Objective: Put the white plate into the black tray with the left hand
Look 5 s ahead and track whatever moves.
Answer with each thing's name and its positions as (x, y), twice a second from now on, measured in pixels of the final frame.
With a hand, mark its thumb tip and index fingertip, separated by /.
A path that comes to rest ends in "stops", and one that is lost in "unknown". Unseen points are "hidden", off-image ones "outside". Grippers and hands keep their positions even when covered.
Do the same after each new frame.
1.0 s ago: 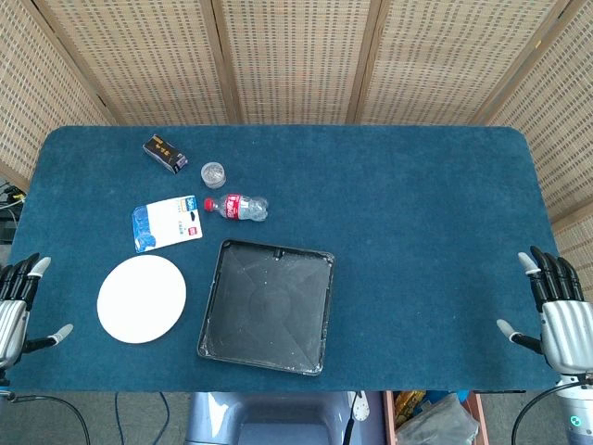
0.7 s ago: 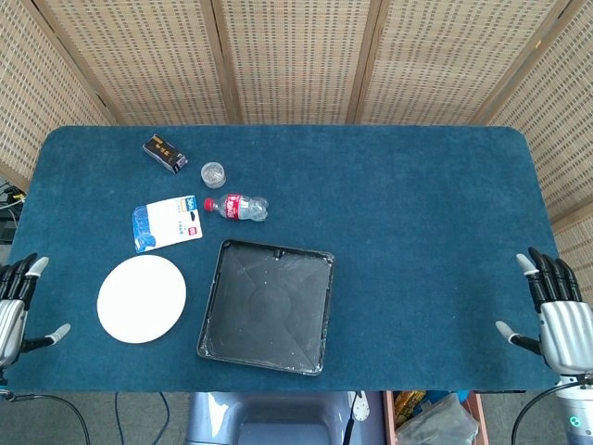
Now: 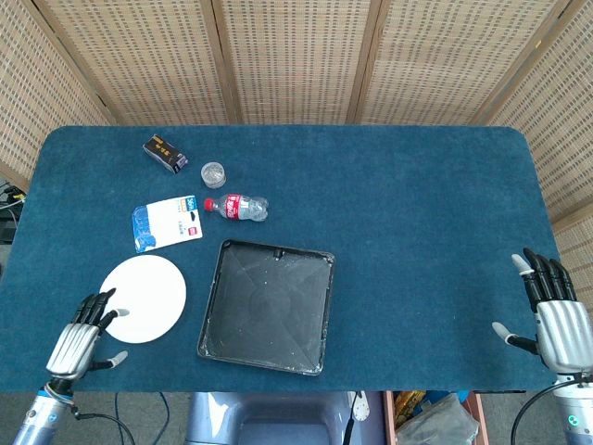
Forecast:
white round plate: (142, 299) (142, 299) (143, 297) (144, 291) (145, 287) (144, 277) (192, 258) (249, 285) (269, 307) stops
left robot hand: (125, 354)/(127, 312) (132, 345)/(133, 312) (134, 343)/(135, 313) (132, 335)/(135, 313) (129, 326)/(133, 316) (124, 297)/(127, 291) (162, 278)/(167, 271) (218, 295)/(226, 291) (240, 309)/(246, 305) (232, 321)/(246, 299) (215, 311)/(250, 263)
right robot hand: (494, 324)/(514, 257) (493, 324)/(512, 256) (493, 324)/(512, 256) (493, 324)/(512, 256) (492, 324)/(511, 256) (491, 325)/(508, 257) (493, 320)/(513, 252) (501, 314)/(523, 247) (506, 311)/(529, 245) (503, 313)/(525, 246) (500, 315)/(521, 248)

